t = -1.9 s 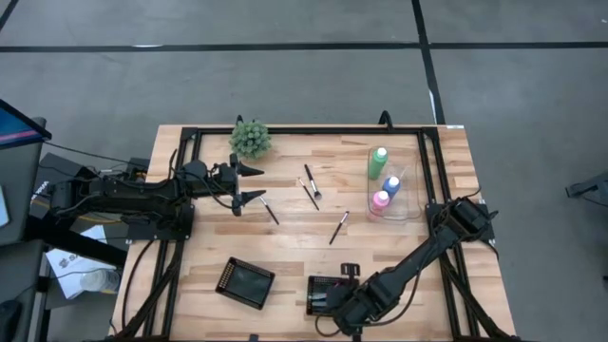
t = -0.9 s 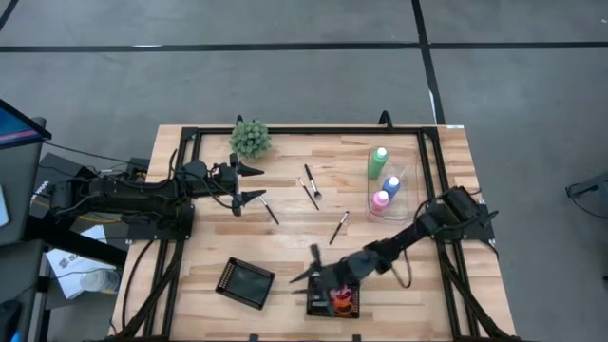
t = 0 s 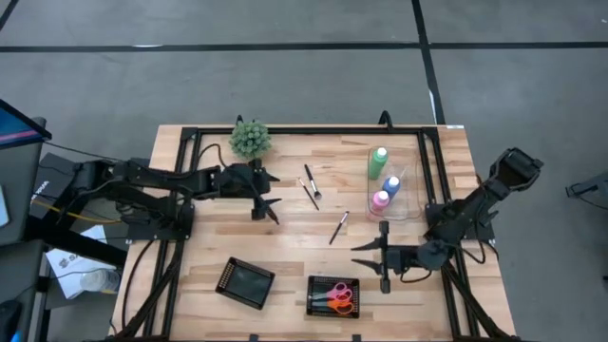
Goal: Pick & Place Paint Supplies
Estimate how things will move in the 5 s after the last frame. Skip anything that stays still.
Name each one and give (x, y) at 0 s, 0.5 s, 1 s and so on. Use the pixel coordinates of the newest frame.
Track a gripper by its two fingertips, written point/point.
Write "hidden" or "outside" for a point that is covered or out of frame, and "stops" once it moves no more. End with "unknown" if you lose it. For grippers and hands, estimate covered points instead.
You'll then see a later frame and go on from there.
robot's left gripper: (280, 182)/(281, 200) (270, 197)/(266, 214) (269, 204)/(263, 218) (276, 179)/(276, 193) (274, 201)/(271, 212) (271, 207)/(266, 217) (272, 211)/(271, 212) (271, 206)/(271, 206) (267, 213)/(267, 213) (265, 206)/(263, 217) (265, 213)/(264, 216)

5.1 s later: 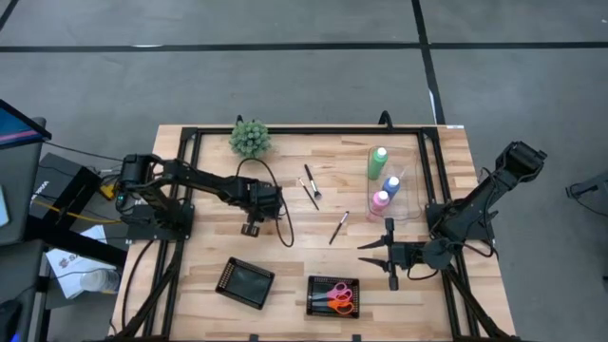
small black paintbrush: (267, 211) (267, 211) (258, 211) (249, 219) (257, 229) (256, 230) (256, 230) (253, 226) (250, 243) (248, 268) (251, 278)
robot's left gripper: (266, 214)/(266, 215) (267, 213)/(267, 213) (263, 216)/(263, 217) (251, 223)/(250, 225) (250, 225)/(246, 238) (248, 231)/(246, 236) (249, 232)/(249, 232) (248, 224)/(248, 225) (253, 243)/(253, 244) (248, 273)/(248, 274) (249, 276)/(248, 278)

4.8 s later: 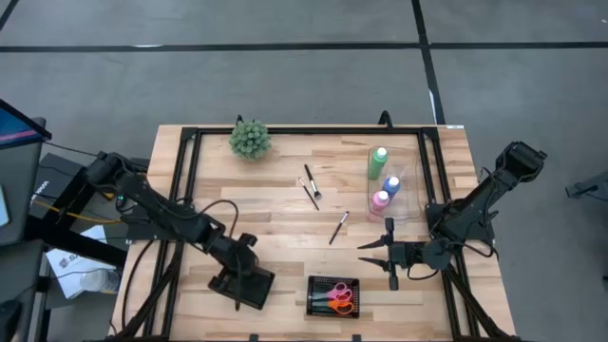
robot's left gripper: (248, 277)/(248, 278) (251, 272)/(249, 277) (277, 232)/(273, 246) (299, 195)/(296, 210) (310, 179)/(304, 192) (311, 169)/(306, 181) (315, 173)/(312, 184) (314, 178)/(313, 181) (306, 190)/(306, 191) (310, 188)/(309, 192) (308, 182)/(305, 193)

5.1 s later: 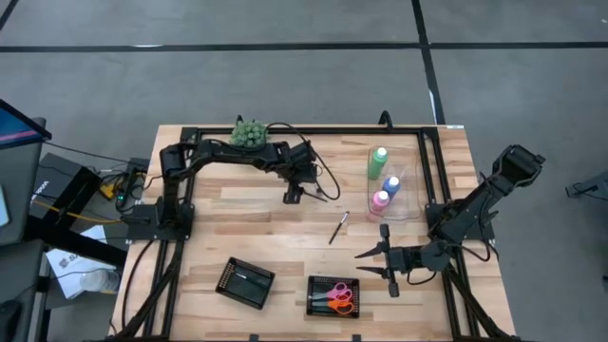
thin black paintbrush: (311, 194) (311, 194) (310, 197) (309, 214) (308, 231) (308, 247) (314, 262) (319, 277) stops
robot's left gripper: (307, 182)/(305, 193) (303, 186)/(302, 196) (302, 198)/(302, 199) (302, 198)/(302, 198) (295, 212)/(295, 213) (298, 228)/(297, 229) (303, 247)/(302, 261) (307, 241)/(305, 256) (307, 198)/(302, 212) (313, 177)/(308, 190) (315, 179)/(308, 190)

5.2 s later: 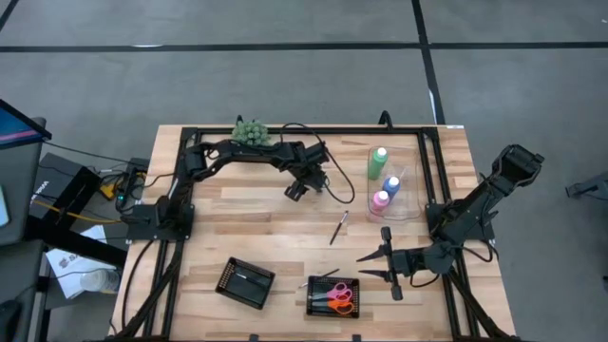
thick black paintbrush: (314, 178) (311, 180) (311, 180) (310, 181) (305, 184) (305, 184) (306, 185) (307, 188) (306, 192) (305, 199) (286, 224)
robot's left gripper: (316, 180)/(309, 190) (311, 184)/(306, 191) (313, 186)/(312, 187) (313, 184)/(312, 184) (292, 188)/(291, 190) (302, 179)/(298, 191) (299, 188)/(298, 191) (297, 190)/(296, 192) (299, 192)/(299, 194) (306, 201)/(306, 203) (291, 221)/(290, 223)

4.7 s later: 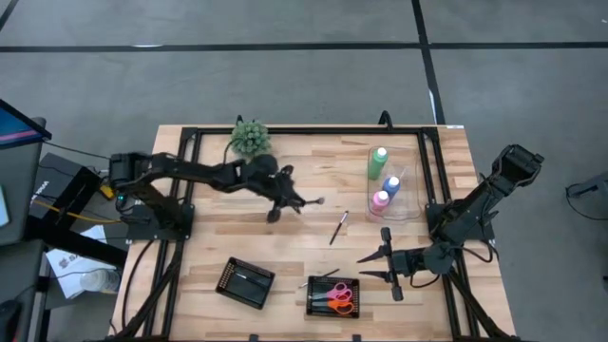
thick black paintbrush: (304, 203) (275, 237) (259, 263) (251, 277) stops
robot's left gripper: (304, 204)/(304, 206) (278, 236)/(277, 238) (254, 274)/(253, 275) (248, 276)/(247, 278) (250, 271)/(246, 283) (263, 260)/(259, 273) (297, 224)/(297, 237) (322, 216)/(324, 231) (333, 216)/(339, 230) (334, 217)/(340, 232) (334, 222)/(339, 237)
robot's right gripper: (359, 272)/(358, 263) (359, 272)/(358, 263) (359, 273)/(358, 265) (359, 273)/(358, 265) (360, 276)/(358, 267) (392, 300)/(387, 292) (413, 281)/(408, 272) (412, 279)/(407, 271) (407, 275)/(403, 266) stops

